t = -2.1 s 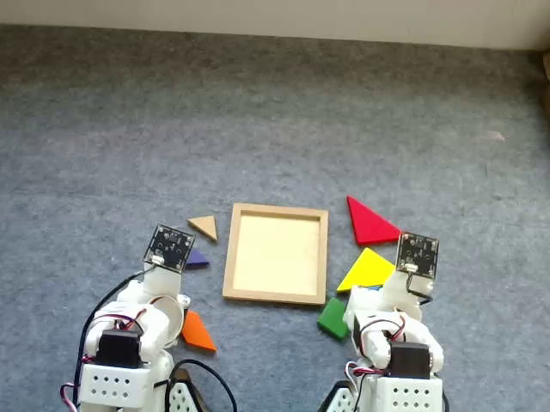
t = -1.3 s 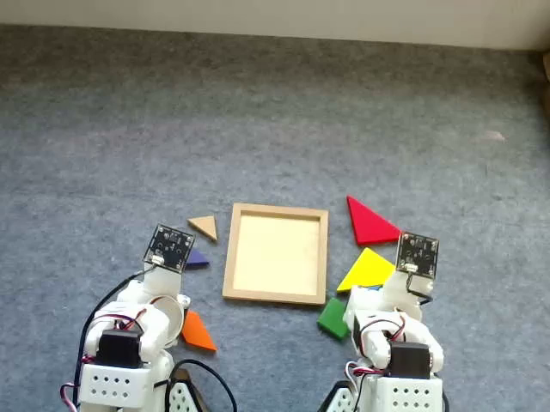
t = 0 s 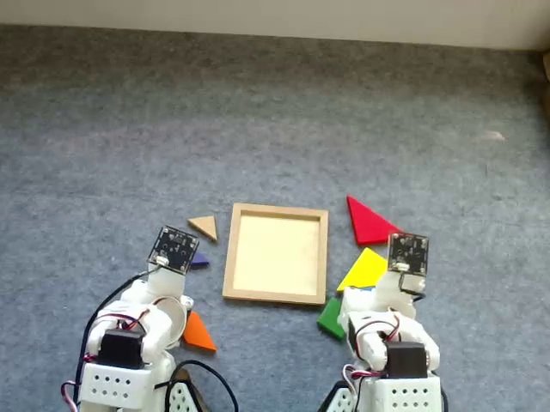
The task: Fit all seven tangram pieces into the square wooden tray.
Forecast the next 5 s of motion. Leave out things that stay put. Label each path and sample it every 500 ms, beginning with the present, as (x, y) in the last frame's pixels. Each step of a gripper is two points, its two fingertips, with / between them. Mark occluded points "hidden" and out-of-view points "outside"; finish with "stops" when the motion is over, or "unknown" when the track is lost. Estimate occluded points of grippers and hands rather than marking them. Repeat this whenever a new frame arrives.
large red triangle: (371, 225) (371, 225) (371, 225) (371, 225) (371, 225) (371, 225) (376, 224) (383, 223) stops
right gripper: (375, 307)/(384, 308) (365, 301)/(377, 304) (368, 270)/(392, 283) (377, 233)/(402, 245) (370, 224)/(394, 227) (362, 215)/(385, 210) (364, 209)/(389, 205) (369, 204)/(396, 203) (361, 214)/(393, 214) (360, 221)/(395, 222) (362, 221)/(397, 224)

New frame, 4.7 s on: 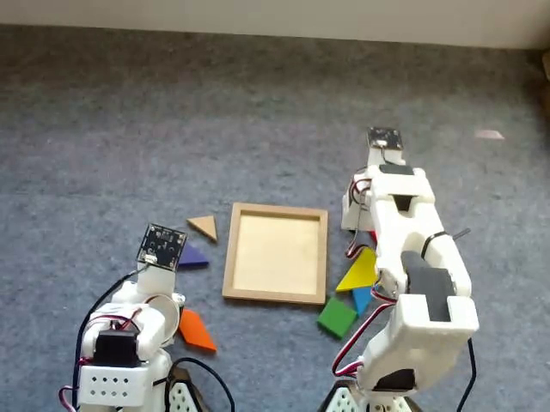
large red triangle: (384, 222) (384, 222) (384, 222) (385, 221) (386, 215) (358, 222) (324, 246) (315, 259) stops
right gripper: (361, 222)/(396, 224) (362, 221)/(397, 224) (364, 220)/(397, 224) (365, 217)/(398, 222) (365, 213)/(400, 217) (336, 222)/(371, 222) (302, 248)/(337, 245) (292, 261)/(328, 257) (293, 259)/(330, 254) (302, 254)/(338, 248) (311, 249)/(346, 243)

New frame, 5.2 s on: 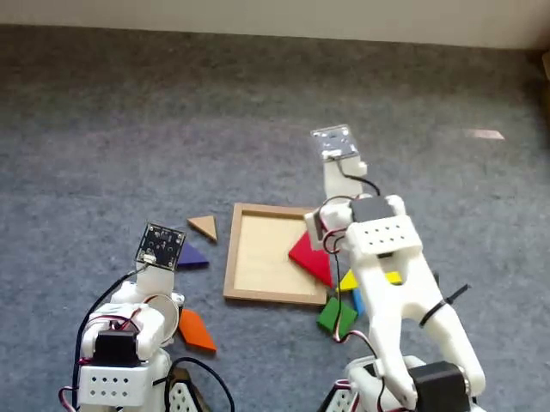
large red triangle: (314, 257) (309, 257) (304, 257) (299, 257) (302, 256) (304, 255) stops
right gripper: (315, 247)/(350, 240) (309, 254)/(343, 246) (303, 262)/(335, 251) (297, 269)/(328, 257) (307, 267)/(338, 255) (317, 264)/(349, 253) (328, 261)/(359, 254) (342, 254)/(373, 264) (355, 248)/(381, 268) (366, 243)/(389, 265) (375, 237)/(398, 258)

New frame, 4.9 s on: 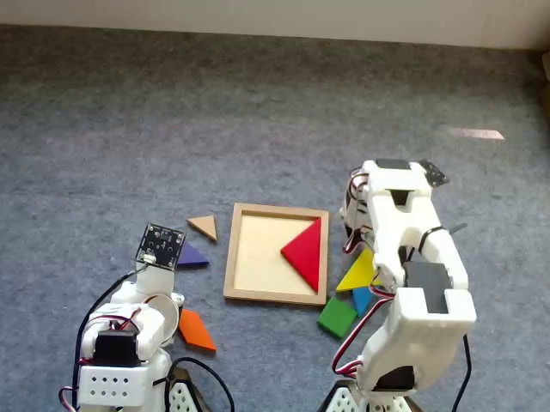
large red triangle: (306, 254) (306, 254) (306, 254) (306, 254) (306, 254) (306, 254) (306, 254) (306, 254) (302, 254) (297, 254) (293, 254)
large yellow triangle: (370, 271) (363, 266) (357, 262) (357, 262) (357, 262) (356, 262) (356, 263) (355, 264) (350, 262) (346, 261) (345, 263)
right gripper: (375, 239)/(397, 260) (379, 229)/(402, 248) (378, 220)/(404, 237) (360, 228)/(391, 244) (348, 243)/(380, 260) (343, 246)/(374, 264) (340, 246)/(371, 264) (337, 247)/(368, 264) (331, 245)/(367, 264) (324, 246)/(361, 262) (321, 249)/(356, 262)

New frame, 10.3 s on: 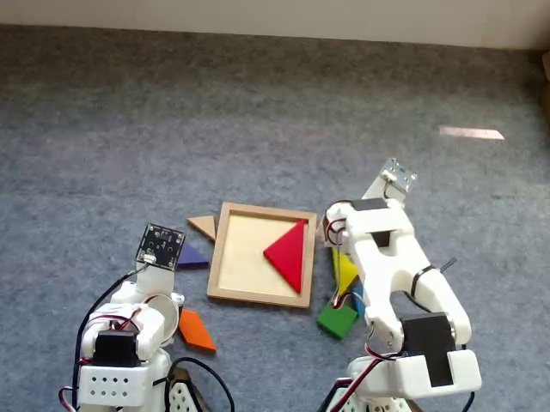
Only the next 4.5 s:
large yellow triangle: (349, 264) (350, 262) (361, 249) hidden (253, 272) stops
right gripper: (331, 245)/(364, 264) (328, 248)/(363, 260) (332, 245)/(364, 246) (302, 244)/(329, 230) (287, 247)/(303, 223) (277, 266)/(295, 244) (266, 285)/(287, 265) (282, 280)/(302, 265) (271, 293)/(288, 277) (261, 290)/(279, 274)

